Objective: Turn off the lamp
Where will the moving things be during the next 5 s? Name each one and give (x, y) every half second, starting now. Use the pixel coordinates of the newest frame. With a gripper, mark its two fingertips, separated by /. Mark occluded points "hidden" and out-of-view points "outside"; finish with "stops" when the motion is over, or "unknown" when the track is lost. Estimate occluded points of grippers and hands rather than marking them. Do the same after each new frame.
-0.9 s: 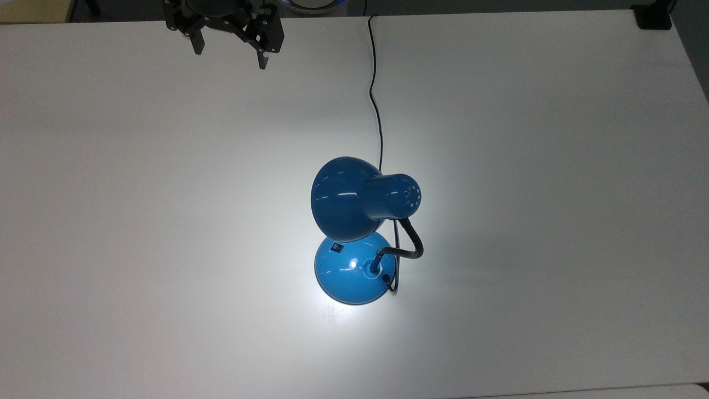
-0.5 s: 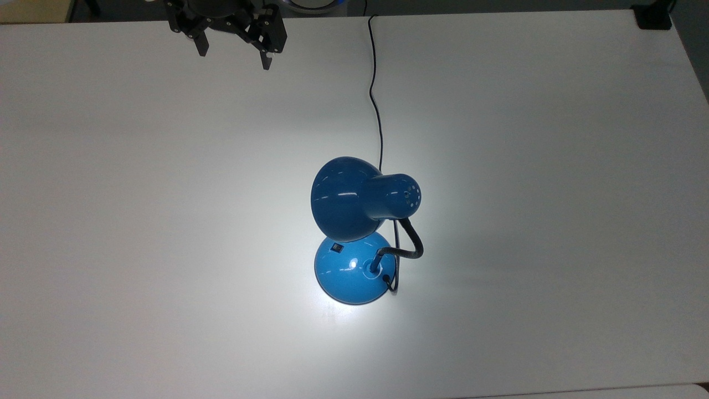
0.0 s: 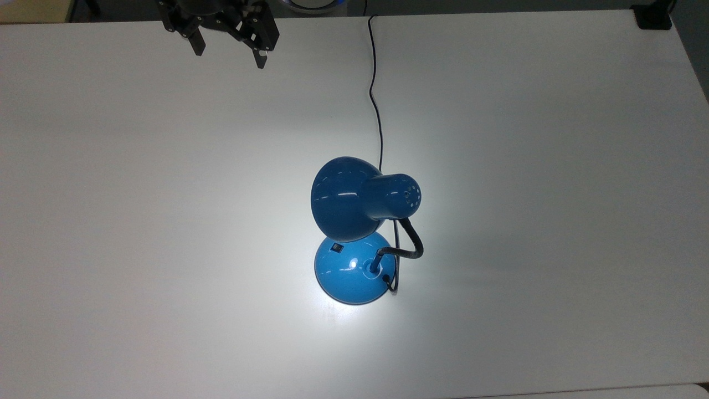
gripper: (205, 53)/(260, 64) (223, 70)/(255, 73) (259, 120)/(260, 120) (282, 185)/(282, 185) (318, 228)/(318, 227) (324, 240)/(324, 239) (330, 247)/(330, 246) (331, 251)/(331, 251) (327, 252)/(328, 252) (296, 204)/(296, 204) (241, 78)/(267, 81)

